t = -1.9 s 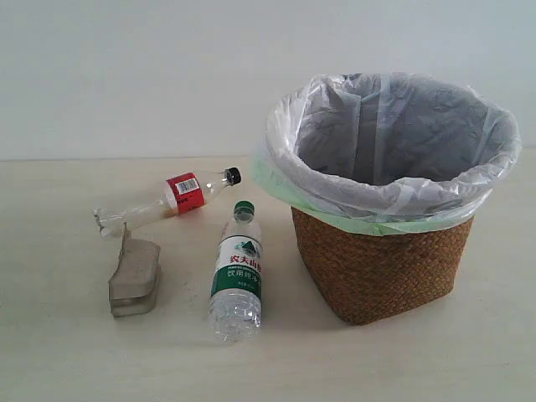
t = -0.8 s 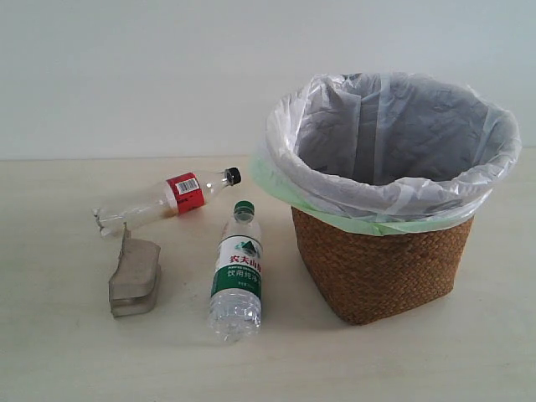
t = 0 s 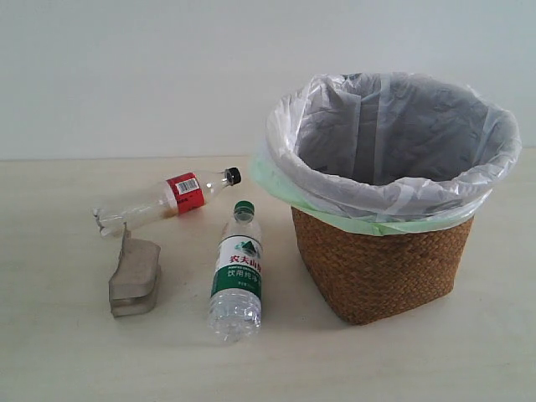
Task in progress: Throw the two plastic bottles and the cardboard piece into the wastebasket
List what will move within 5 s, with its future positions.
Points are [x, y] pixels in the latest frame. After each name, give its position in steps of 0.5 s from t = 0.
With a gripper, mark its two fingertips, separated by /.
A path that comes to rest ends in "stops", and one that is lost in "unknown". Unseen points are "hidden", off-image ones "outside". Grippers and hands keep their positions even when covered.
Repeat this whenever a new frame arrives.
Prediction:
clear bottle with red label: [166, 202] [166, 202] [166, 202] [166, 202] [166, 202] [166, 202] [166, 201] [162, 188] [55, 69] [194, 17] [413, 111]
left black gripper: outside outside outside outside [150, 203]/[138, 177] [159, 219]/[144, 193] [149, 226]/[148, 200] [141, 214]/[146, 188] outside outside outside

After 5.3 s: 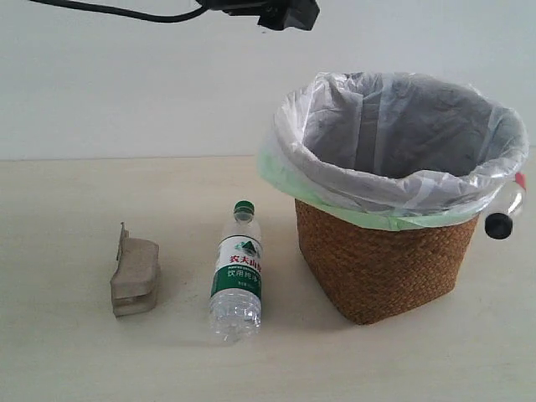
clear bottle with red label: [503, 202] [526, 202] [534, 238] hidden [534, 236] [534, 229] stops
brown cardboard piece: [135, 275] [135, 275] [135, 275] [135, 275] [135, 275] [131, 276] [124, 232] [122, 125] [262, 57] [314, 27] [235, 53]
left black gripper: [278, 29]/[264, 25] [219, 41]/[188, 34] [183, 93]/[151, 79] [126, 187]/[91, 178] [141, 244]/[87, 233] [152, 273]/[97, 261] [152, 243]/[99, 232] [153, 131]/[97, 123] [283, 53]/[229, 50] [333, 20]/[279, 16] [262, 54]/[205, 41]

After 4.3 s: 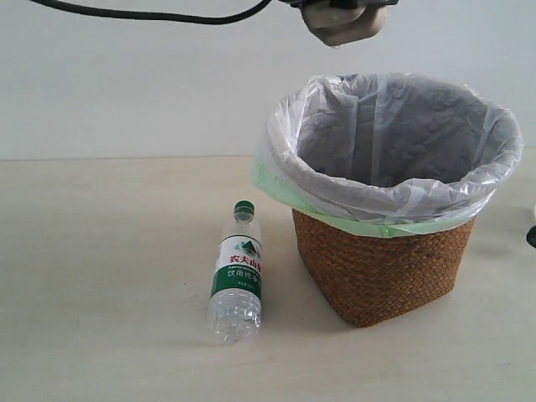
brown cardboard piece: [345, 17] [267, 43] [188, 69] [410, 147] hidden hidden hidden hidden hidden hidden hidden
water bottle with green label: [238, 274] [238, 274] [238, 274] [238, 274] [238, 274] [238, 274] [244, 274] [207, 244] [105, 166] [3, 88] [197, 138]
left black gripper: [362, 7]/[308, 7] [291, 41]/[235, 31] [219, 74]/[161, 55] [362, 25]/[342, 20] [240, 55]/[164, 23] [178, 183]/[108, 175] [238, 239]/[181, 229] [232, 241]/[187, 230] [129, 160]/[94, 151] [25, 79]/[0, 71] outside

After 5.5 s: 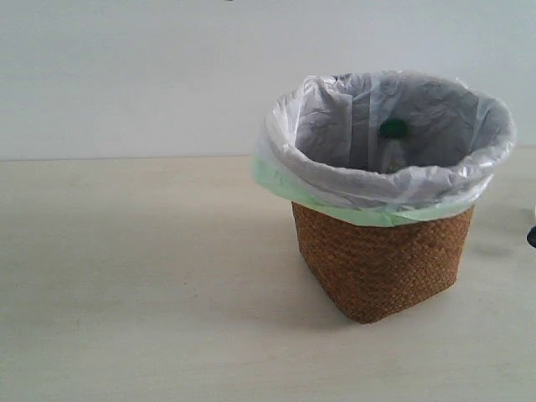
water bottle with green label: [391, 188] [383, 189] [375, 190] [368, 191] stops

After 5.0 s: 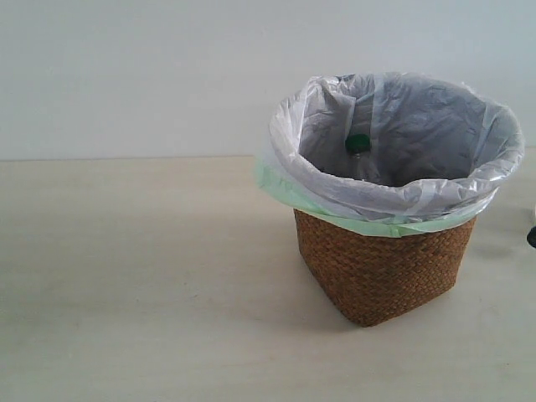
clear bottle with red label: [533, 229] [533, 229] [533, 229] [533, 229] [533, 229] hidden hidden hidden hidden hidden [276, 101]

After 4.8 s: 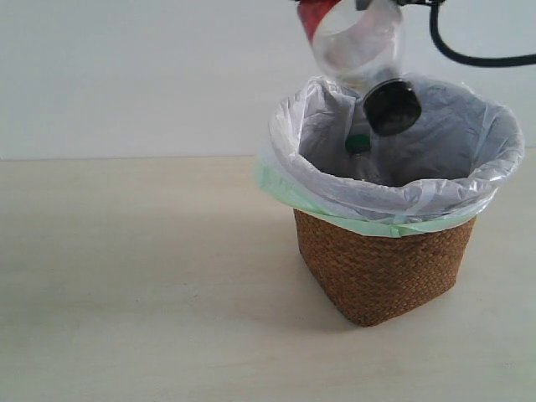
clear bottle with red label: [352, 29] [163, 209] [173, 306] [182, 318] [187, 320] [180, 324] [175, 327] stops
right black gripper: outside [117, 203]/[183, 188] [139, 307]/[193, 290] [144, 279]/[196, 263] [142, 141]/[206, 135] outside outside outside outside outside outside

